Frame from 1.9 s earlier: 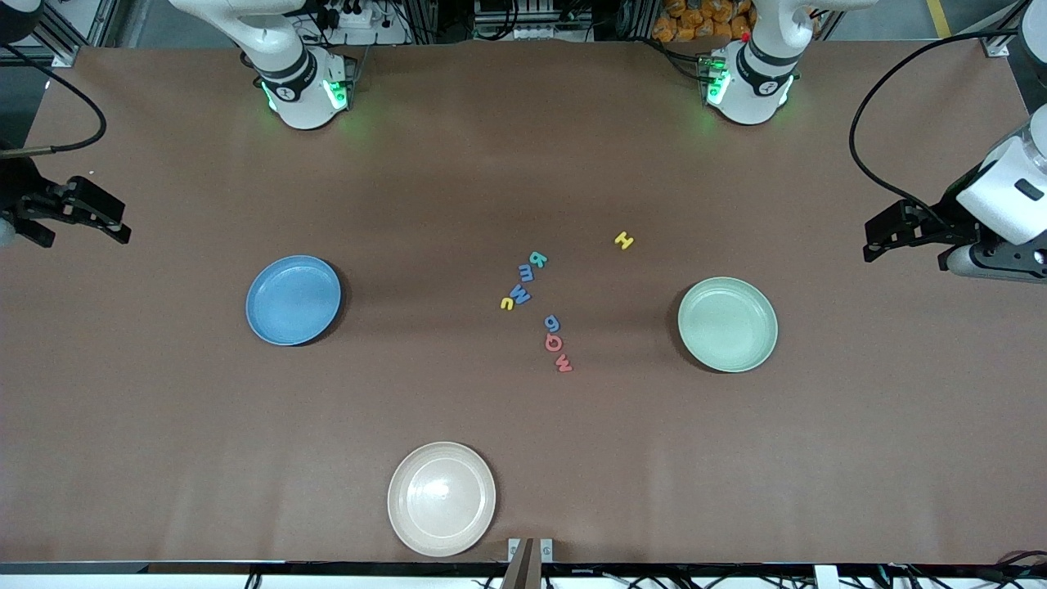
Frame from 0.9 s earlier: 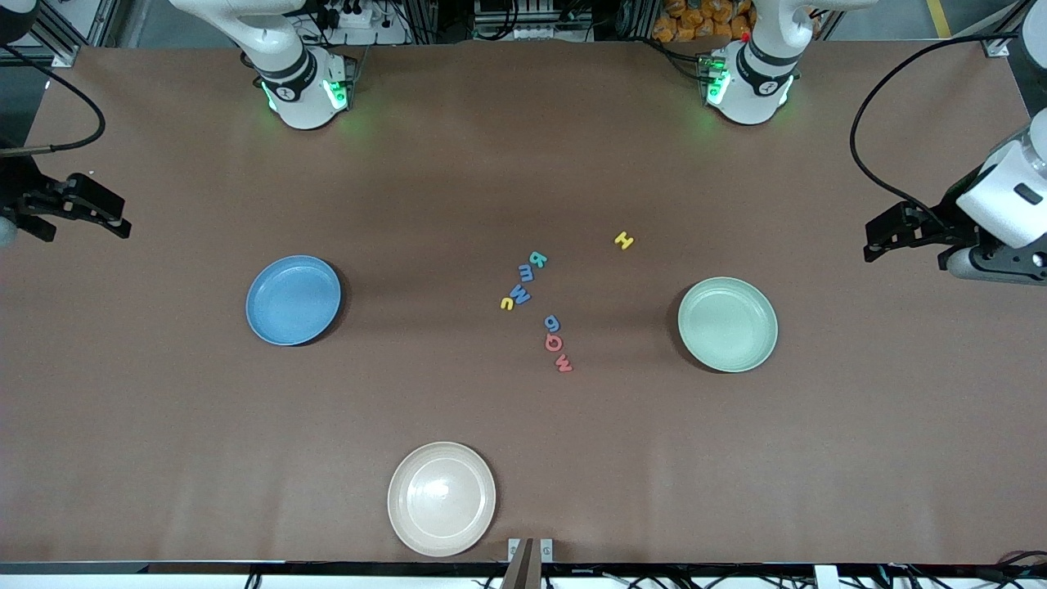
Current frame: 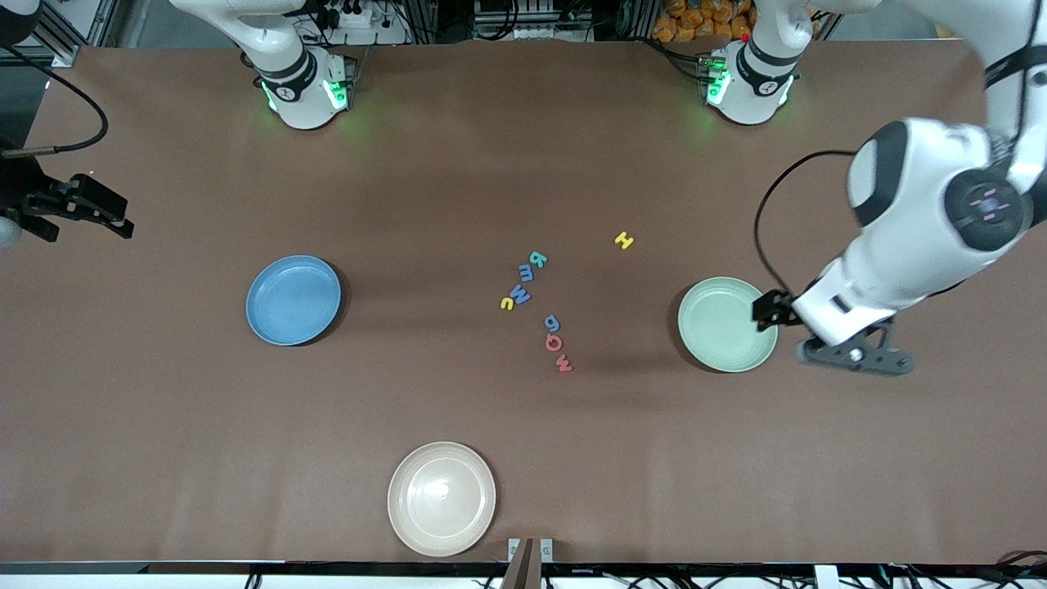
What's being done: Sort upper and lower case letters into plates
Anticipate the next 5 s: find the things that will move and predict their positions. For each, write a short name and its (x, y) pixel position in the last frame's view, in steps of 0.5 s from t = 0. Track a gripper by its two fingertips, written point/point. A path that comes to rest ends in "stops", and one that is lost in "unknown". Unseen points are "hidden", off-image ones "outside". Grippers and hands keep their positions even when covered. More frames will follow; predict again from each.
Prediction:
robot's left gripper: (763, 327)/(822, 335) (686, 374)/(739, 374) (636, 391)/(686, 387) (571, 387)/(616, 386) (525, 364)/(567, 365) (520, 361)/(562, 360) (529, 353)/(570, 349) (534, 344)/(575, 339) (541, 348)/(575, 343) (540, 347)/(571, 343) (541, 344)/(562, 342)

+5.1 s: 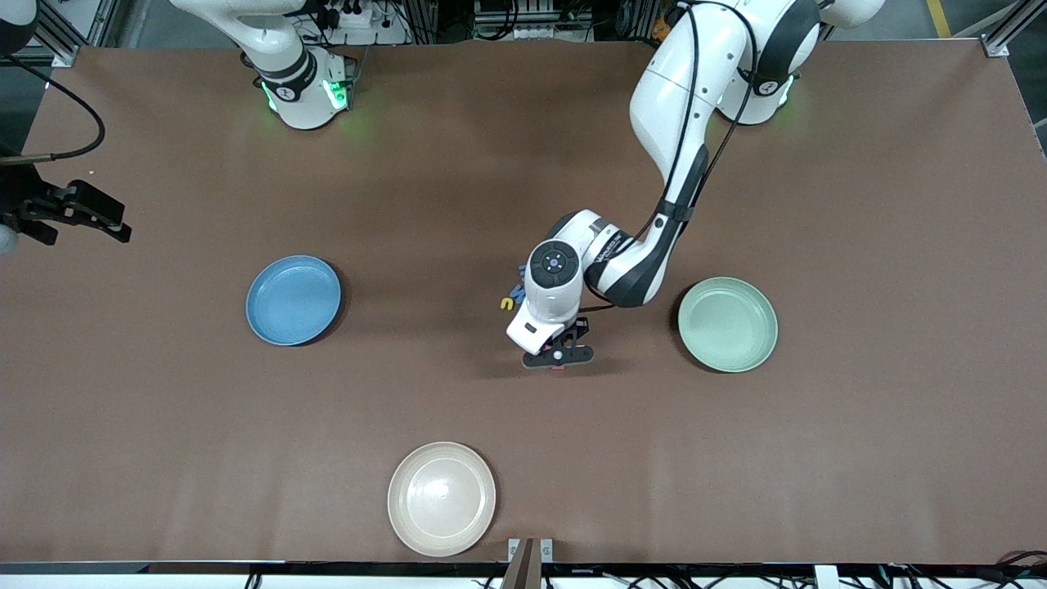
red letter Q: hidden (553, 344) hidden hidden hidden hidden hidden hidden hidden (723, 342) (723, 342)
robot's left gripper: (543, 344)/(559, 342) (554, 339)/(569, 337) (617, 367)/(634, 363) (717, 385)/(734, 379) (722, 356)/(738, 350) (720, 344)/(735, 338) (711, 346)/(739, 333) (711, 350)/(750, 333) stops
robot's right gripper: (60, 239)/(127, 236) (60, 239)/(128, 237) (77, 251)/(142, 248) (163, 287)/(221, 279) (282, 307)/(338, 297) (438, 315)/(486, 310) (518, 336)/(558, 330) (547, 355)/(574, 351) (543, 362)/(571, 352) (545, 365)/(572, 352) (542, 372)/(568, 358)

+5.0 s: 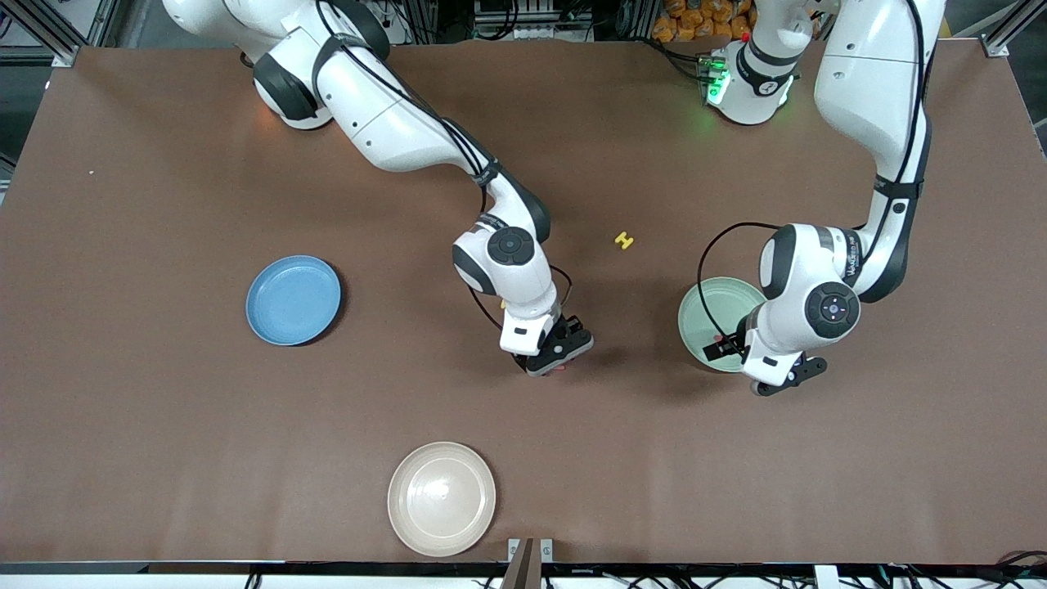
robot's left gripper: (713, 352)/(753, 335) (714, 354)/(753, 336) (714, 355)/(753, 337) (714, 355)/(754, 337) (714, 356)/(754, 339) (714, 356)/(753, 339) (707, 355)/(747, 338) (659, 344)/(700, 330) (595, 320)/(636, 305) (553, 277)/(595, 271) (588, 269)/(629, 282)
robot's right gripper: (542, 372)/(568, 358) (543, 372)/(569, 358) (545, 373)/(566, 361) (550, 373)/(561, 367) (522, 384)/(535, 379) (441, 364)/(456, 360) (301, 332)/(316, 328) (239, 301)/(252, 298) (210, 296)/(222, 290) (252, 293)/(263, 288) (274, 295)/(291, 287)

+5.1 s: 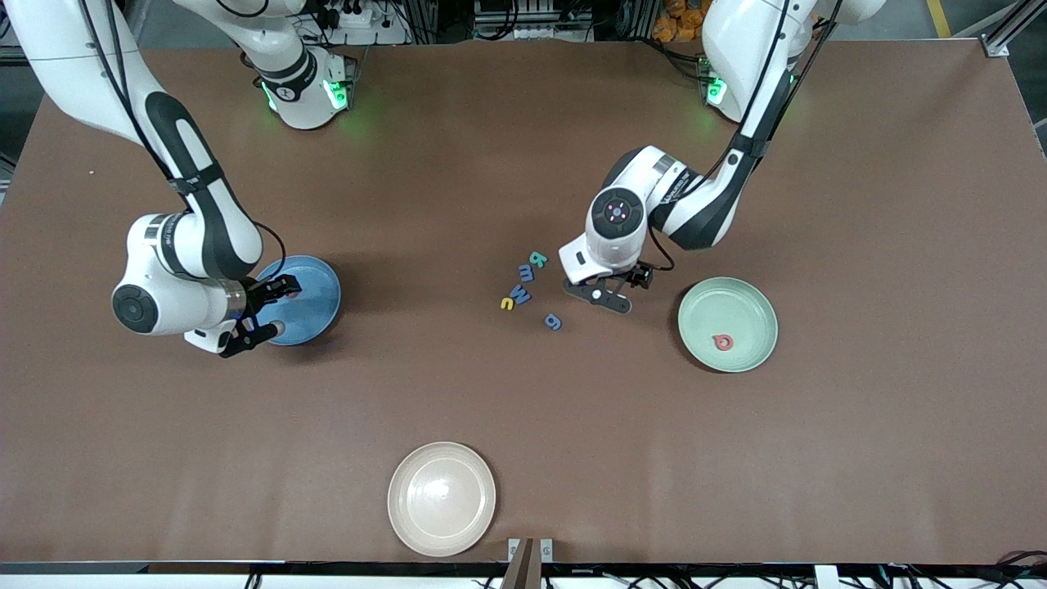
robot's left gripper: (591, 267)/(631, 283) (592, 238)/(626, 260) (601, 215)/(630, 240) (620, 224)/(649, 250) (618, 226)/(647, 251) (614, 229)/(641, 253) (620, 238)/(632, 249) (626, 239)/(640, 248) (683, 248)/(698, 259) (757, 265)/(773, 276) (760, 276)/(776, 287)
robot's right gripper: (274, 297)/(296, 286) (263, 307)/(303, 289) (351, 291)/(396, 283) (428, 286)/(472, 288) (467, 287)/(507, 295) (470, 289)/(506, 295) (470, 288)/(506, 295) (471, 289)/(506, 296) (473, 301)/(507, 310) (475, 302)/(508, 311) (483, 305)/(513, 312)

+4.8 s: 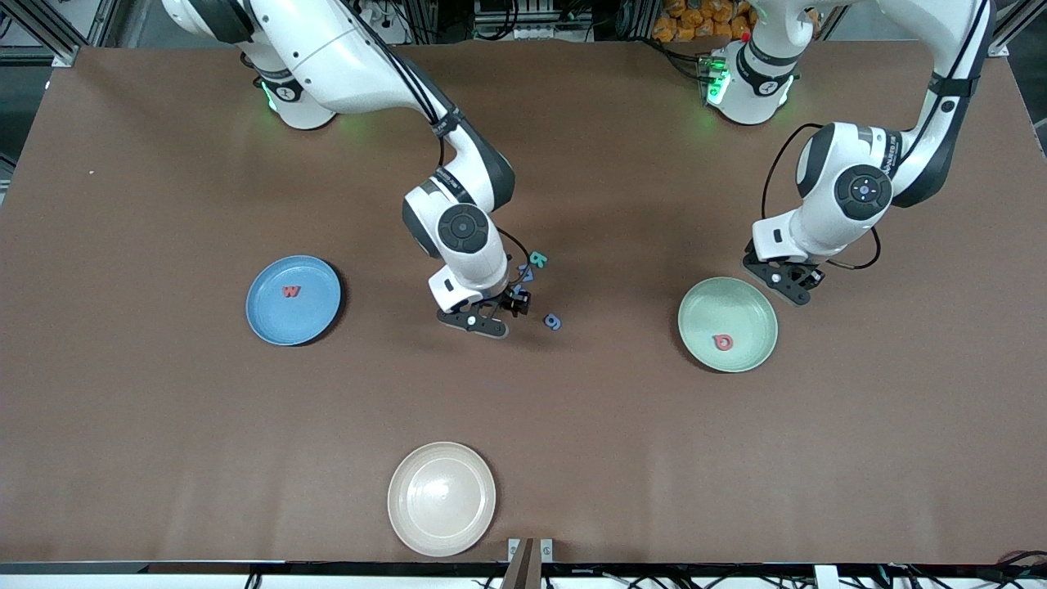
yellow letter u: hidden hidden hidden hidden hidden hidden hidden hidden (344, 299) (307, 295) hidden
robot's left gripper: (762, 269)/(778, 280) (754, 291)/(770, 302) (745, 288)/(782, 314) (755, 274)/(794, 302) (755, 271)/(794, 298) (754, 270)/(794, 298) (756, 273)/(797, 301) (757, 273)/(797, 301) (760, 273)/(801, 301) (757, 277)/(798, 305) (765, 280)/(809, 309)
robot's right gripper: (481, 304)/(513, 312) (484, 306)/(513, 314) (486, 307)/(513, 314) (489, 307)/(513, 313) (490, 307)/(512, 313) (493, 308)/(510, 312) (494, 311)/(505, 314) (455, 323)/(466, 326) (355, 313)/(367, 315) (296, 304)/(308, 303) (270, 305)/(281, 302)

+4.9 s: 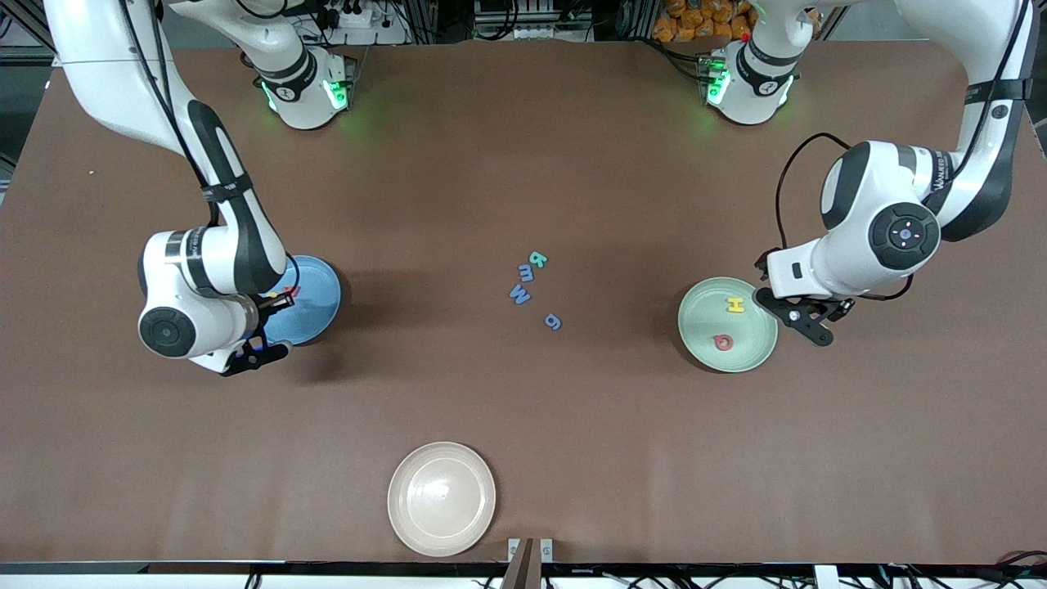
robot's left gripper: (766, 278)/(809, 308) (713, 278)/(759, 301) (628, 266)/(671, 287) (575, 270)/(614, 293) (549, 245)/(582, 269) (531, 238)/(563, 262) (517, 250)/(550, 274) (526, 247)/(553, 267) stops
robot's right gripper: (270, 306)/(281, 302) (272, 304)/(283, 301) (267, 306)/(289, 298) (243, 304)/(287, 289) (208, 299)/(258, 282) (167, 287)/(224, 270) (101, 272)/(167, 258) (79, 269)/(147, 256) (80, 269)/(148, 255) (84, 264)/(152, 251) (87, 261)/(154, 248)

